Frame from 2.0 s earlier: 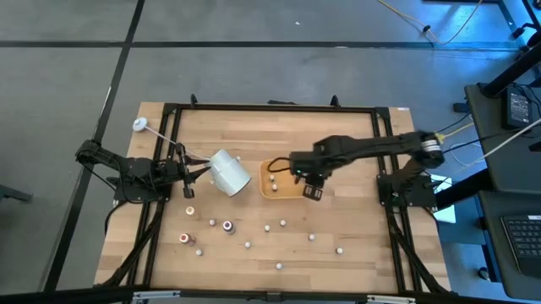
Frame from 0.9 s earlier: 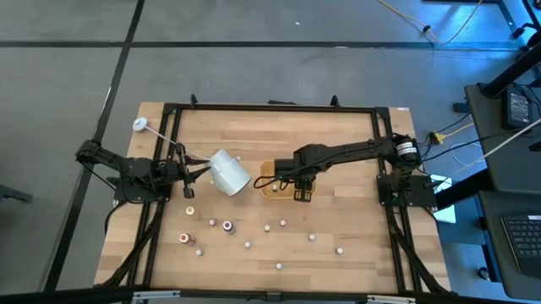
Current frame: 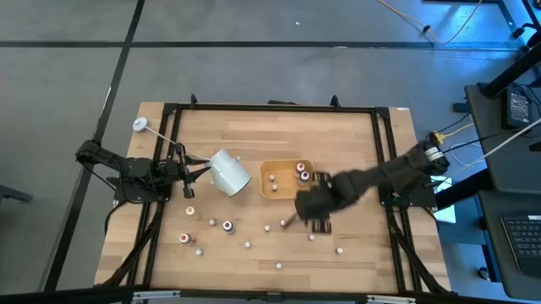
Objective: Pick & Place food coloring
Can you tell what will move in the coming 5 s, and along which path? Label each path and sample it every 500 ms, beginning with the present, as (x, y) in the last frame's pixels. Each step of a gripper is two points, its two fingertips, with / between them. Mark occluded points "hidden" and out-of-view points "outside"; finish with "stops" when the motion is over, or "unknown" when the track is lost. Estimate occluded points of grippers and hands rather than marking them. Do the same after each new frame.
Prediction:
robot's right gripper: (312, 211)/(312, 200) (333, 255)/(335, 244) (337, 259)/(340, 249) (343, 254)/(346, 244) (338, 257)/(341, 246) (338, 258)/(340, 248) (338, 257)/(340, 248) (338, 256)/(339, 250) (341, 244)/(342, 241) (298, 197)/(298, 193) (284, 181)/(285, 177)

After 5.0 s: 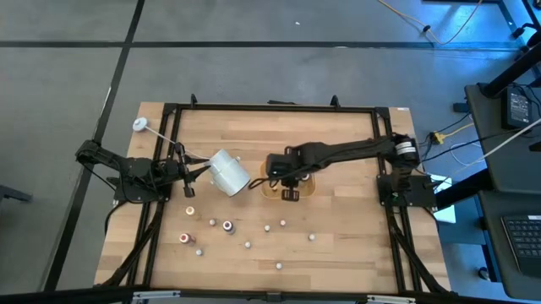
robot's right gripper: (284, 181)/(285, 177) (280, 182)/(281, 178) (280, 183)/(281, 179) (281, 184)/(281, 178) (281, 184)/(282, 172) (280, 220)/(278, 207) (279, 239)/(276, 225) (285, 228)/(283, 215) (284, 227)/(283, 220) (286, 223)/(285, 220) (284, 194)/(284, 190)

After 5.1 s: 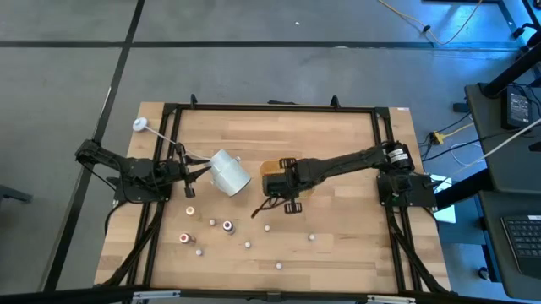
robot's right gripper: (285, 191)/(285, 187) (281, 193)/(280, 190) (283, 194)/(282, 190) (283, 194)/(283, 190) (283, 195)/(283, 190) (284, 195)/(283, 188) (289, 211)/(288, 203) (308, 253)/(306, 243) (313, 253)/(312, 244) (314, 245)/(312, 236) (314, 243)/(313, 235)

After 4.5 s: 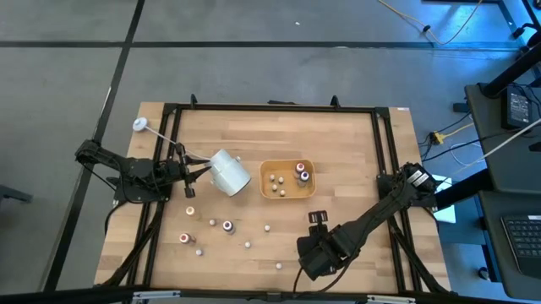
robot's right gripper: (314, 245)/(312, 236) (314, 243)/(313, 235) (314, 241)/(312, 233) (313, 241)/(311, 233) (312, 242)/(310, 236) (311, 241)/(310, 237) (313, 244)/(311, 239) (312, 243)/(311, 239) (292, 198)/(292, 194) (285, 184)/(285, 179) (286, 188)/(286, 183)

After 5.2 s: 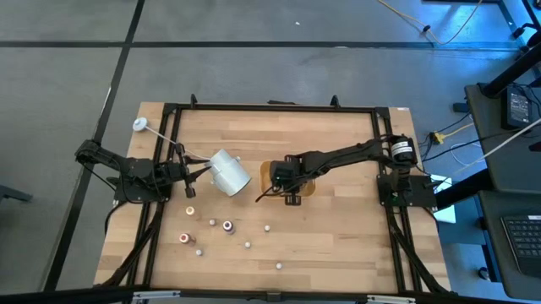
robot's right gripper: (286, 188)/(286, 183) (286, 188)/(286, 183) (287, 187)/(287, 181) (278, 218)/(276, 211) (278, 261)/(272, 251) (280, 268)/(274, 252) (281, 270)/(276, 257) (283, 270)/(278, 258) (280, 272)/(275, 260) (281, 267)/(279, 263) (286, 248)/(283, 243)

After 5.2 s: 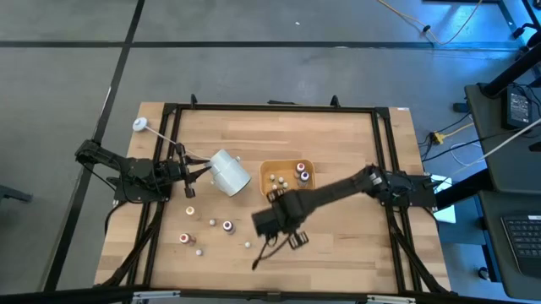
robot's left gripper: (210, 162)/(212, 167) (210, 162)/(212, 167) (210, 162)/(212, 167) (210, 161)/(212, 166) (210, 161)/(212, 166) (210, 162)/(212, 166) (210, 161)/(212, 166) (210, 162)/(212, 167) (206, 170)/(206, 175) (215, 179)/(214, 184) (198, 201)/(200, 206)
robot's right gripper: (287, 228)/(285, 224) (281, 190)/(280, 186) (283, 179)/(282, 175) (281, 172)/(281, 168) (278, 175)/(277, 171) (277, 176)/(277, 172) (278, 177)/(276, 171) (286, 176)/(286, 169) (300, 203)/(299, 196) stops

